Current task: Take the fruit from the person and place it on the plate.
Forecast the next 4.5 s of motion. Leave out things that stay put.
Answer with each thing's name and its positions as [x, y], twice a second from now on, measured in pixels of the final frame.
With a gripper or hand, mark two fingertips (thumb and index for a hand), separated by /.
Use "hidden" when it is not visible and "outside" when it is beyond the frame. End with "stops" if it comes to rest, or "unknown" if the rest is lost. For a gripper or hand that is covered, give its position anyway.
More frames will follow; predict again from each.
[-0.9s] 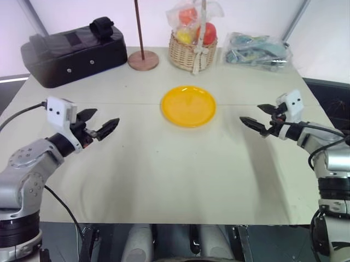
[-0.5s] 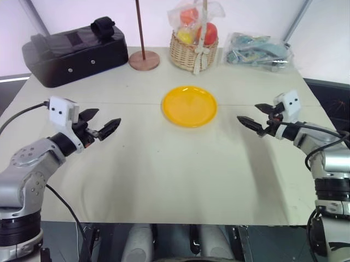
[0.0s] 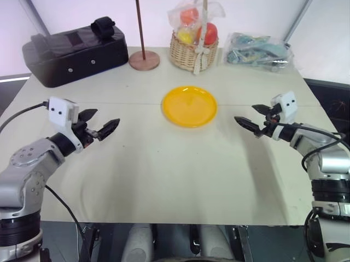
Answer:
yellow pear: hidden [333, 62] [252, 41] [233, 48] [237, 51] [244, 54] [242, 56] [205, 89] [192, 93] [181, 100]
left gripper: [97, 110]/[120, 119] [96, 107]/[118, 117] [95, 106]/[117, 116] [95, 92]/[114, 107] [114, 83]/[127, 103] [119, 88]/[131, 107] [117, 92]/[130, 111] [107, 116]/[123, 132] [108, 116]/[125, 133] [108, 108]/[125, 124]
right gripper: [252, 106]/[234, 117] [249, 107]/[232, 118] [249, 107]/[231, 117] [248, 107]/[230, 117] [253, 70]/[232, 78] [251, 61]/[230, 69] [246, 64]/[228, 74] [212, 92]/[199, 103] [204, 92]/[192, 103] [210, 83]/[194, 97]
person's hand: outside [346, 64]/[318, 61] [263, 32]/[238, 34] [246, 38]/[217, 37] [250, 42]/[220, 41] [255, 46]/[224, 49] [251, 29]/[231, 40] [319, 99]/[310, 95] [334, 110]/[328, 106] [333, 112]/[327, 108]

